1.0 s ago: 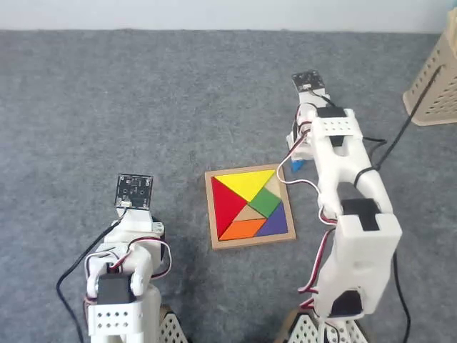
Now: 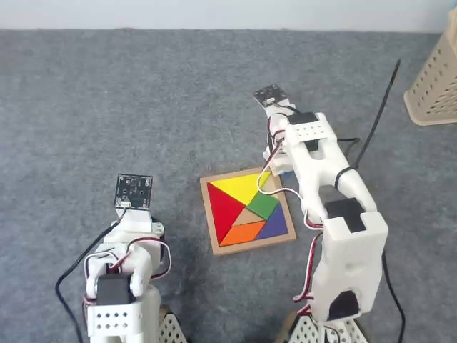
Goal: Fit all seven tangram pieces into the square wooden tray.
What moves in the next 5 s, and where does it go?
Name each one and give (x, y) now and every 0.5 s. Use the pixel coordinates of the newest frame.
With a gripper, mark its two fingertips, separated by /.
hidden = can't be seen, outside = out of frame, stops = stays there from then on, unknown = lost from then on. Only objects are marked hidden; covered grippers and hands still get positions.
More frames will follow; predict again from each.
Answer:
small blue triangle piece: (287, 171) (288, 172) (288, 182) hidden hidden hidden hidden hidden hidden hidden hidden
right gripper: (281, 169)/(294, 164) (282, 170)/(296, 165) (282, 179)/(296, 174) (270, 187)/(284, 182) (270, 187)/(283, 182) (268, 186)/(281, 181) (260, 190)/(273, 184) (253, 193)/(264, 186) (251, 189)/(262, 182) (255, 186)/(265, 180) (263, 182)/(274, 177)

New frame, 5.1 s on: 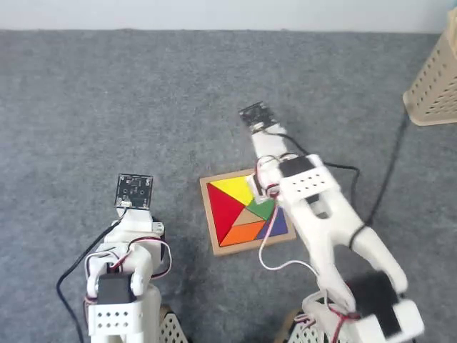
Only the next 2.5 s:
right gripper: (265, 182)/(276, 177) (283, 212)/(293, 207) (303, 225)/(311, 221) (328, 219)/(335, 217) stops

